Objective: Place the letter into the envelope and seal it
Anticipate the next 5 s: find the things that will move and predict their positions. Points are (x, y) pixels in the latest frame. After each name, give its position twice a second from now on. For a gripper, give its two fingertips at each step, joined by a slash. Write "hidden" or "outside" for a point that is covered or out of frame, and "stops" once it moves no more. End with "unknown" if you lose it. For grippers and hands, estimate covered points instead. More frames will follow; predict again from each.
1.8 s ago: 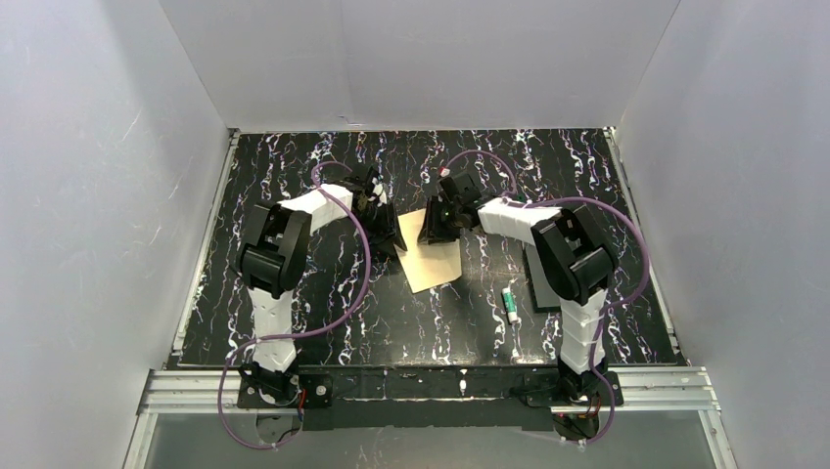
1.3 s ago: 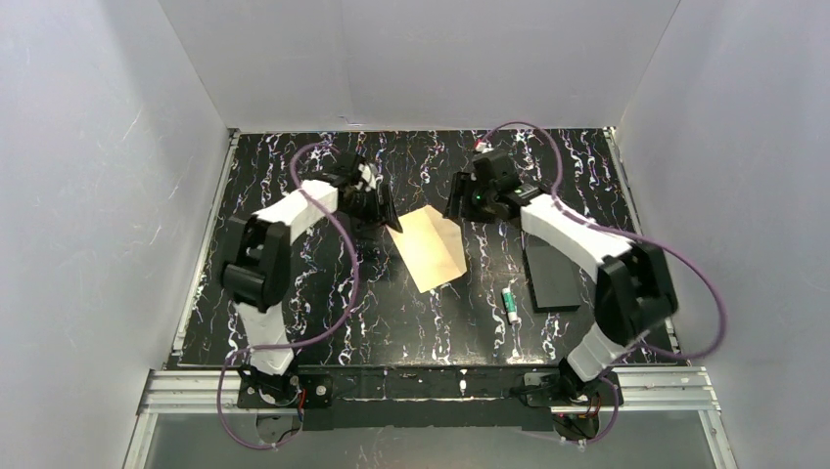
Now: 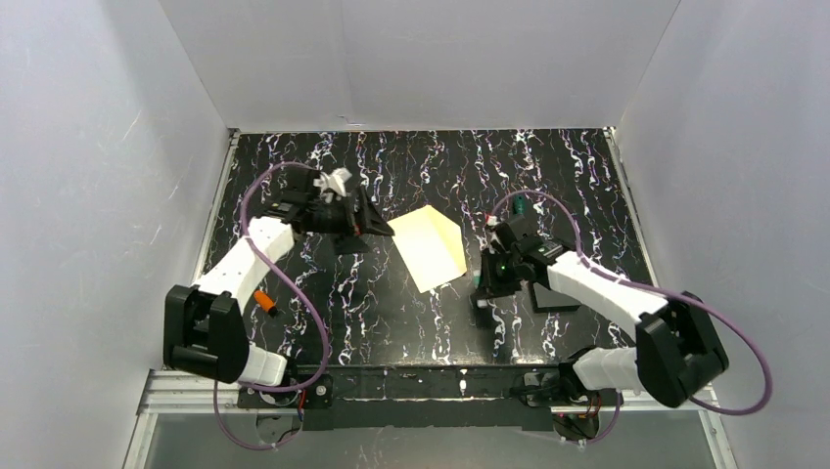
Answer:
green and white glue stick: (479, 288) (427, 263) (416, 260) (411, 236) (405, 191) (404, 165) (404, 161) (404, 164) (398, 165) (385, 165) (381, 189)
small white glue cap: (481, 302) (434, 277) (425, 273) hidden hidden hidden hidden (418, 172) (422, 174) (431, 176) hidden
robot's left gripper: (370, 248)/(393, 232) (405, 266)/(423, 249) (413, 261)/(422, 251) (412, 244)/(416, 239) (401, 175)/(403, 170) (400, 161)/(401, 155) (401, 159)/(402, 153) (401, 163)/(402, 157) (401, 163)/(402, 157) (383, 163)/(383, 157) (378, 186)/(380, 181)
robot's right gripper: (478, 295)/(481, 295) (426, 271)/(429, 269) (417, 267)/(420, 265) (408, 257)/(418, 251) (407, 191)/(419, 203) (409, 168)/(410, 176) (412, 161)/(411, 171) (416, 158)/(416, 171) (412, 163)/(412, 167) (426, 168)/(427, 170) (484, 227)/(489, 229)

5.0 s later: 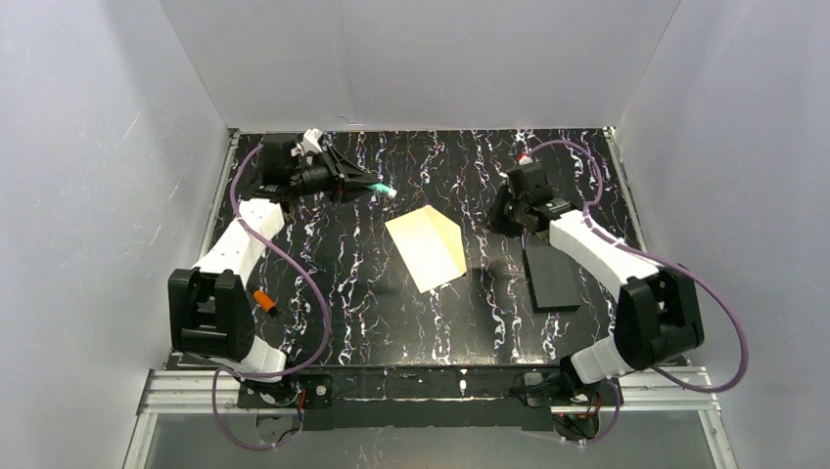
green and white glue stick: (381, 189) (392, 221) (394, 227) (393, 225) (395, 230) (394, 225) (403, 192) (403, 186) (401, 190) hidden hidden
robot's left gripper: (378, 185)/(380, 180) (391, 216)/(395, 213) (392, 221)/(396, 218) (392, 218)/(397, 216) (399, 228)/(403, 225) (395, 224)/(402, 218) (379, 204)/(399, 186) (377, 199)/(398, 198) (383, 197)/(398, 200) (389, 200)/(391, 200) (396, 204)/(400, 204)
robot's right gripper: (483, 225)/(487, 227) (506, 266)/(521, 268) (501, 254)/(523, 257) (421, 242)/(438, 231) (389, 242)/(403, 231) (387, 234)/(390, 232) (390, 203)/(393, 204) (387, 179)/(389, 184) (386, 193)/(388, 198) (385, 194)/(387, 200) (406, 181)/(421, 208)

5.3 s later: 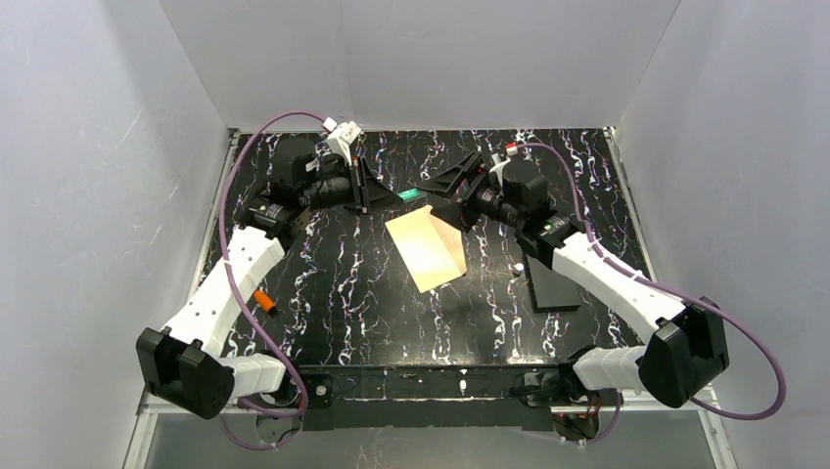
green and white glue stick: (410, 194) (417, 189) (419, 190) (418, 184) (416, 181) (414, 184) (415, 189) (409, 199) (406, 209) (406, 215) (410, 217)
robot's left gripper: (401, 200)/(403, 200) (409, 192)/(411, 192) (409, 196)/(410, 196) (407, 190)/(408, 191) (406, 187)/(407, 187) (406, 189)/(407, 190) (403, 190)/(409, 193) (407, 200)/(410, 200) (407, 209)/(408, 209) (411, 217)/(412, 217) (413, 225)/(414, 225)
robot's right gripper: (419, 184)/(431, 208) (424, 182)/(425, 190) (430, 175)/(429, 187) (429, 178)/(429, 186) (428, 176)/(428, 186) (424, 175)/(426, 185) (423, 180)/(424, 182) (414, 190)/(415, 192) (413, 199)/(414, 200) (411, 202)/(413, 204) (416, 191)/(422, 197)

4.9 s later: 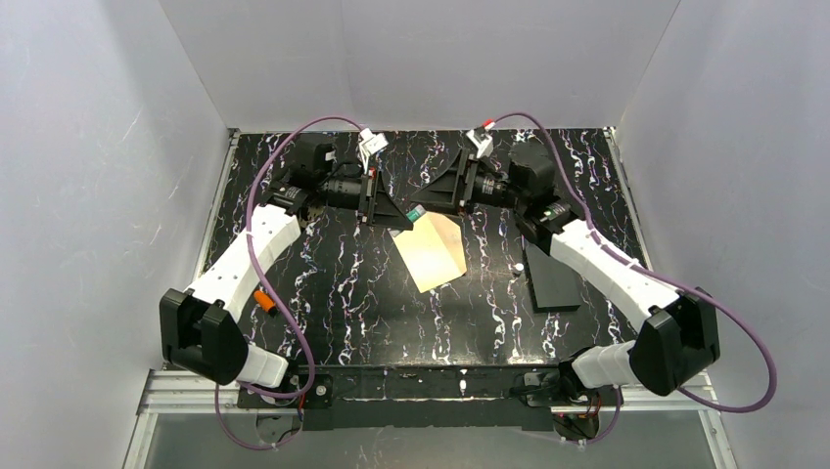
green and white glue stick: (410, 218) (411, 212) (412, 208) (411, 201) (409, 187) (415, 201) (425, 219) (421, 216) (421, 206) (410, 192) (403, 191)
robot's left gripper: (413, 225)/(414, 225) (415, 222)/(415, 222) (417, 215)/(417, 215) (416, 208)/(416, 208) (404, 195)/(407, 200) (412, 201)/(415, 204) (427, 226)/(427, 226) (424, 221)/(424, 221) (424, 215)/(424, 216) (408, 193)/(410, 198) (402, 191)/(404, 196)
robot's right gripper: (412, 195)/(418, 203) (420, 193)/(425, 197) (421, 196)/(422, 197) (418, 187)/(419, 189) (416, 184)/(419, 190) (423, 161)/(440, 178) (420, 199)/(429, 196) (425, 203)/(427, 202) (427, 197)/(427, 197) (418, 181)/(418, 181) (412, 179)/(423, 195)

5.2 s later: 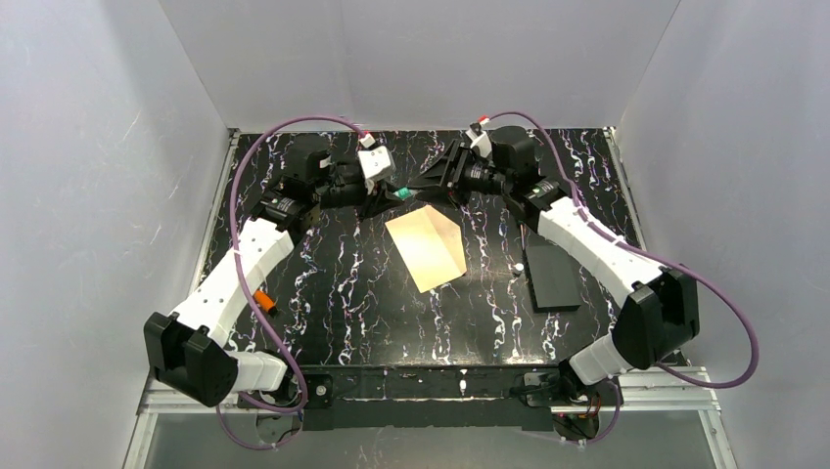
green and white glue stick: (403, 193) (407, 193) (404, 192) (402, 189) (402, 190) (405, 196) (405, 196) (403, 199) (403, 200) (407, 203) (441, 210)
robot's left gripper: (403, 194)/(405, 200) (405, 195)/(407, 200) (405, 192)/(407, 197) (394, 187)/(403, 202) (403, 202)/(405, 206) (402, 200)/(404, 207) (403, 202)/(404, 207) (404, 201)/(406, 205) (403, 202)/(405, 206) (399, 195)/(407, 211) (369, 184)/(395, 196)
robot's right gripper: (409, 183)/(417, 194) (408, 183)/(412, 188) (409, 186)/(411, 189) (413, 183)/(415, 186) (413, 183)/(415, 186) (414, 190)/(416, 193) (411, 187)/(419, 196) (399, 190)/(409, 198) (398, 192)/(404, 197) (398, 194)/(402, 197) (434, 211)/(440, 211)

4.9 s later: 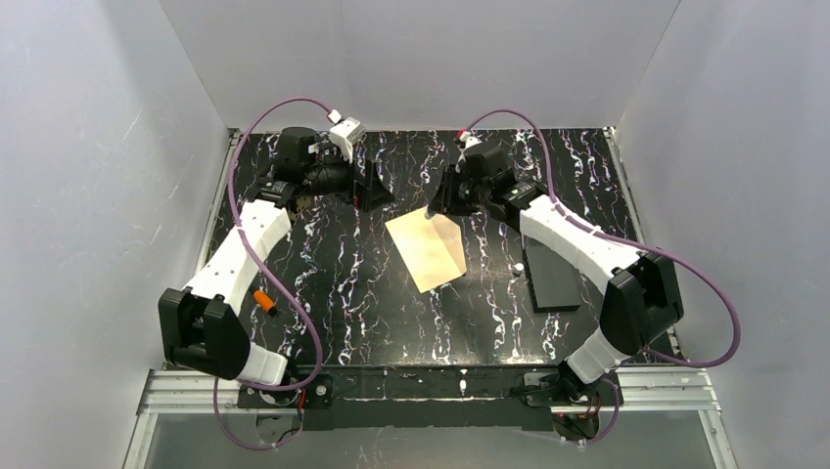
green and white glue stick: (432, 210) (499, 208) (517, 207) stops
robot's left gripper: (371, 183)/(395, 197) (384, 208)/(393, 204) (404, 223)/(410, 218) (399, 230)/(404, 227) stops
robot's right gripper: (430, 207)/(436, 207) (427, 235)/(433, 234) (433, 239)/(439, 238) (427, 226)/(433, 225) (423, 235)/(430, 233) (420, 236)/(426, 234) (415, 232)/(421, 230) (422, 249)/(428, 247) (414, 240)/(420, 238) (421, 246)/(427, 244) (415, 235)/(421, 233)

